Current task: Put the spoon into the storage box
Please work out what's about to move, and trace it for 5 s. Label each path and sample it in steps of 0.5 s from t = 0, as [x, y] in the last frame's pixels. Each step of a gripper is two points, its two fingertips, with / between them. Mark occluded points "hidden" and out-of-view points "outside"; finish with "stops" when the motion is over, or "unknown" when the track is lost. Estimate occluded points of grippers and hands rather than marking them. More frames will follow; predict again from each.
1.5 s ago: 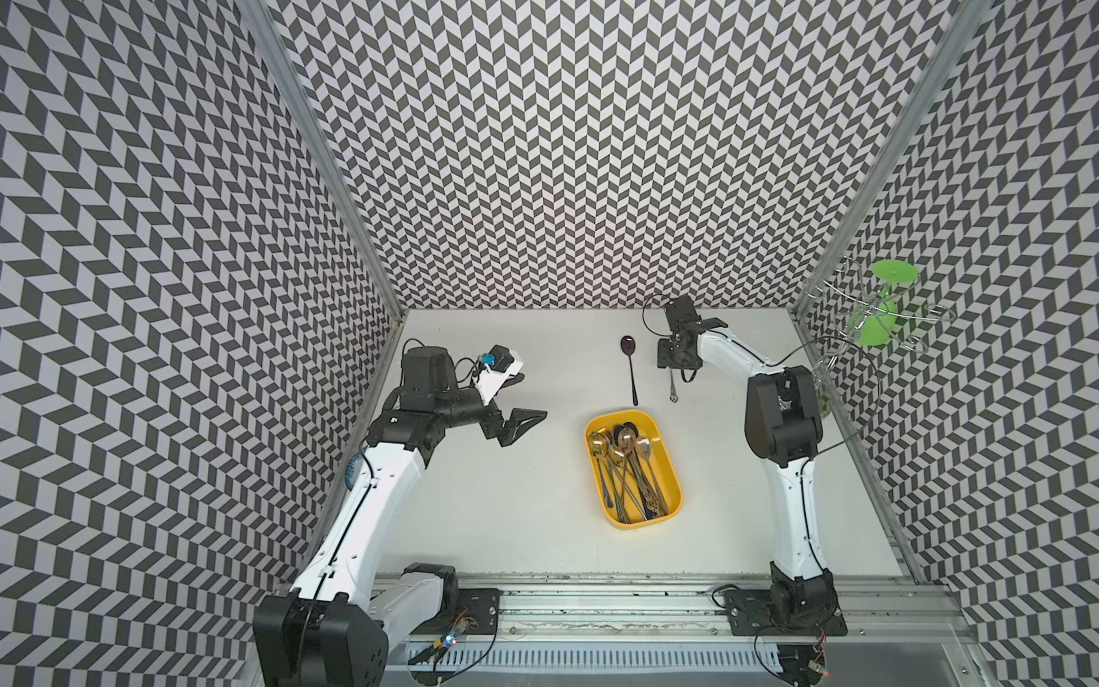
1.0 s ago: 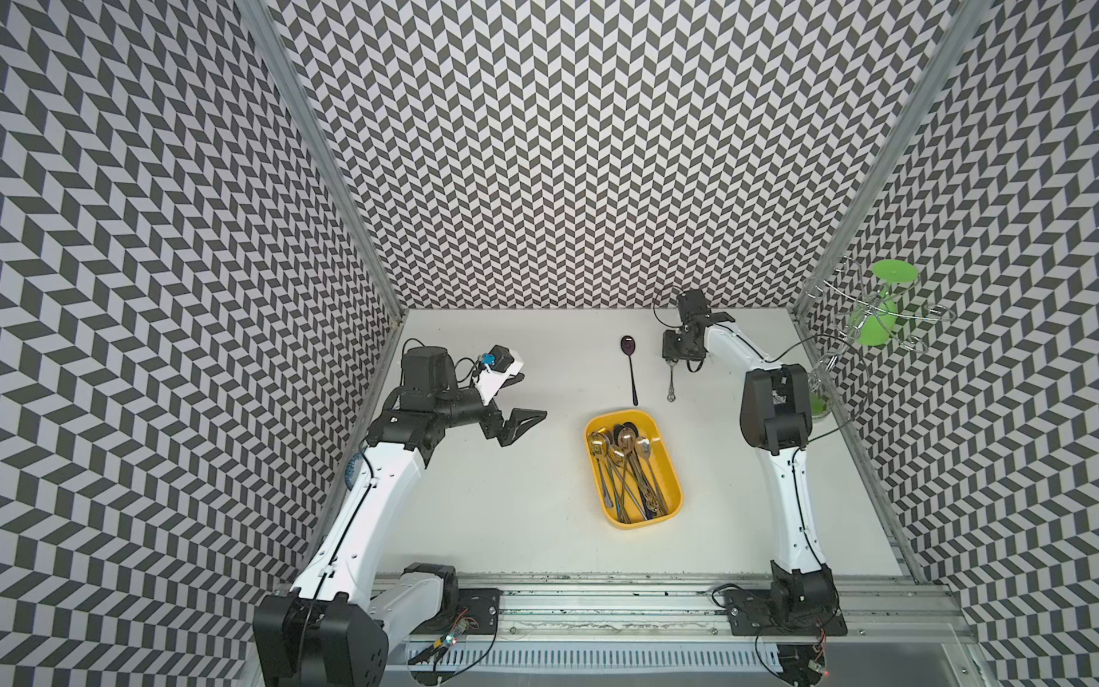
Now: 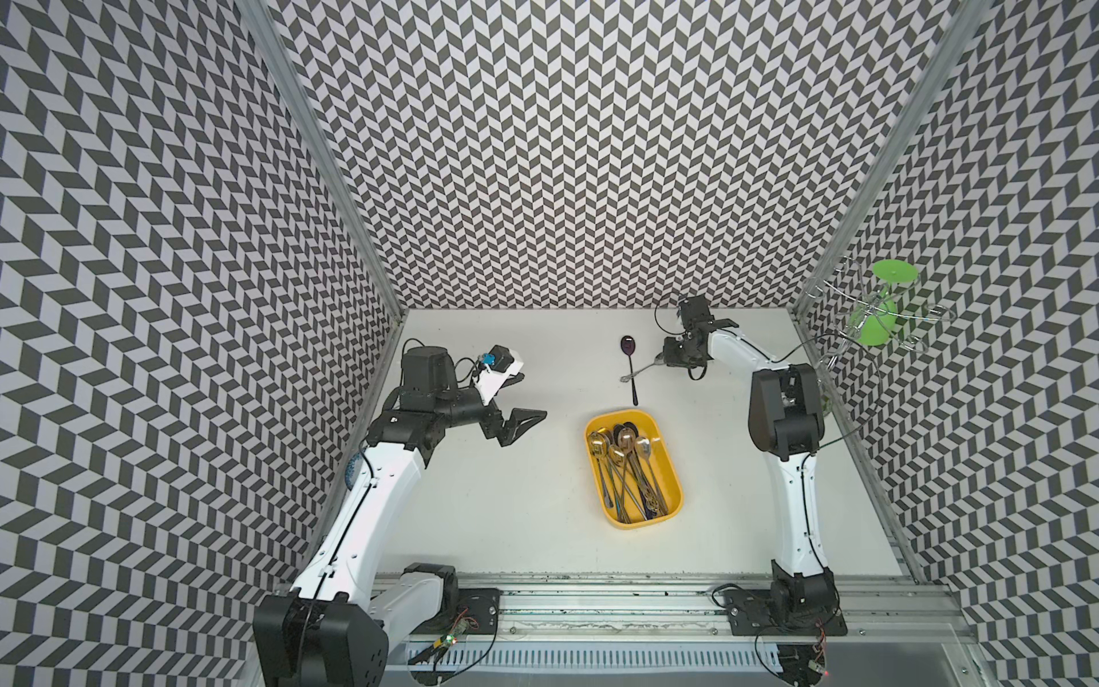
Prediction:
silver spoon: [646, 368] [647, 371] [649, 375] [655, 345] [660, 339] [644, 372] [633, 407] [636, 434] [639, 460] stops
robot's right gripper: [665, 358]/[676, 359] [658, 357]/[673, 359] [656, 350]/[668, 355] [664, 354]/[664, 355] [672, 320]/[674, 321] [674, 320]/[675, 320] [631, 380]/[632, 379] [630, 413]/[631, 412] [627, 410]/[640, 390] [613, 354]/[631, 345] [624, 334]/[639, 334]

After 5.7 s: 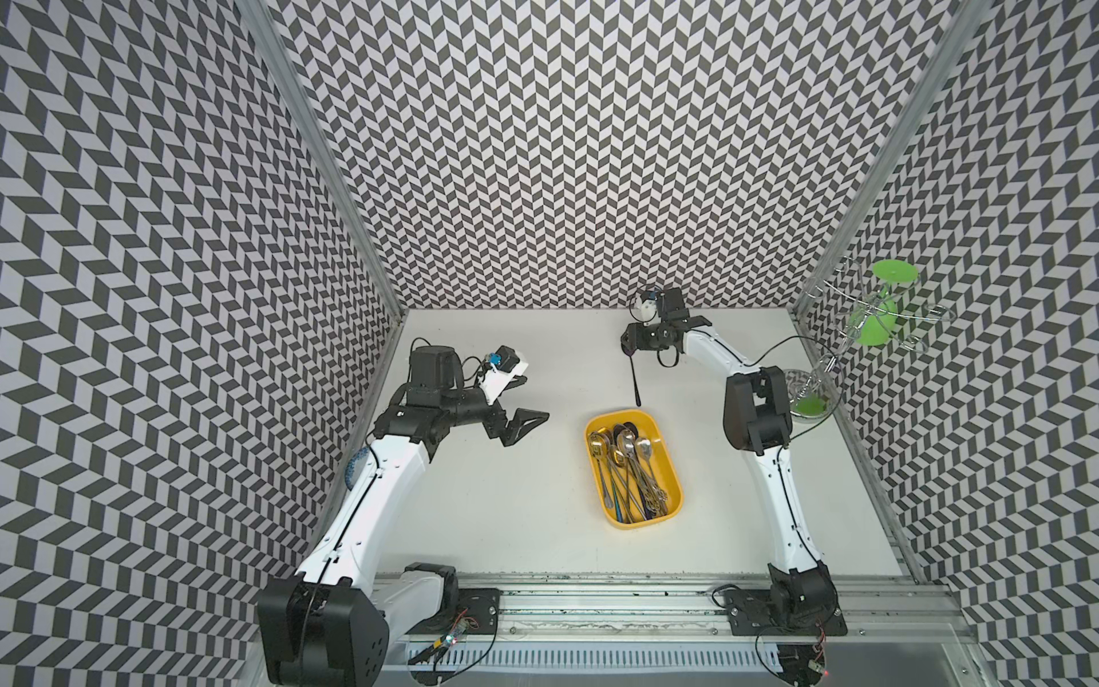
dark purple spoon: [632, 366] [631, 364] [629, 362] [631, 358] [638, 350] [654, 371] [662, 419] [659, 457] [655, 465] stops
robot's right gripper: [622, 337]/[638, 337] [625, 339]/[638, 338] [622, 341]/[632, 340] [625, 341]/[626, 341] [630, 322]/[631, 322] [647, 339]/[648, 339] [653, 384]/[654, 383] [650, 422]/[651, 421] [644, 419]/[645, 419] [635, 405]/[643, 403] [655, 384]/[672, 378]

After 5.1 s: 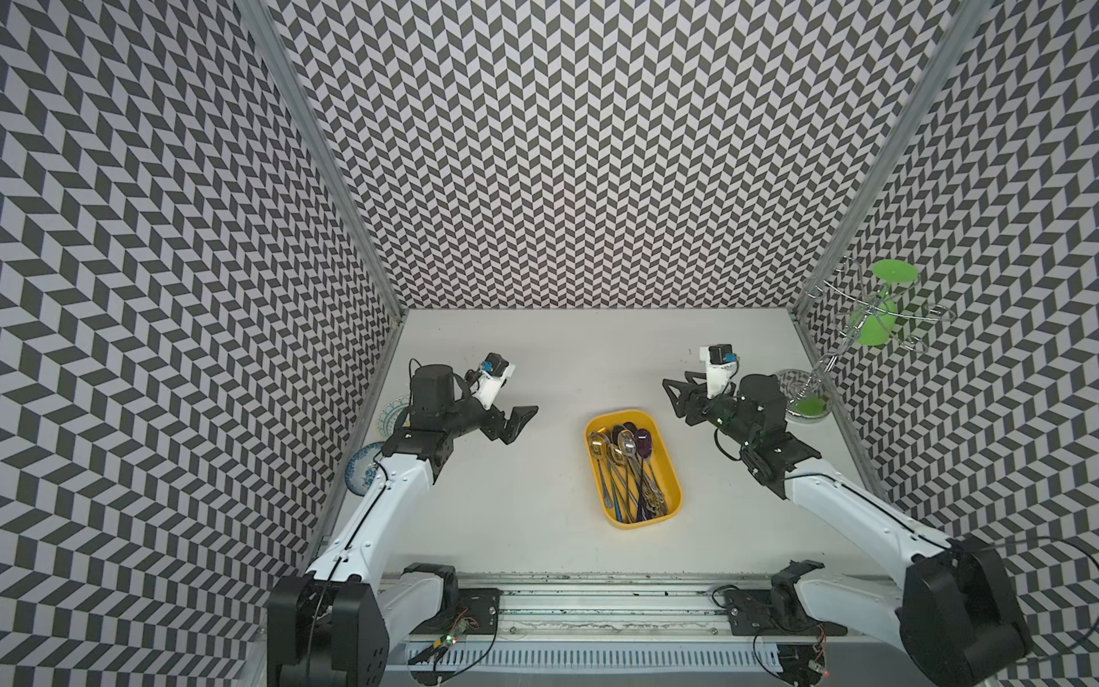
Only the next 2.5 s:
robot's left gripper: [505, 381]/[536, 408] [471, 387]/[508, 399] [447, 392]/[487, 399] [440, 401]/[481, 403] [444, 389]/[486, 389] [441, 391]/[483, 390]
robot's right gripper: [663, 382]/[684, 375] [699, 392]/[745, 384] [712, 409]/[761, 403] [721, 409]/[769, 407] stops

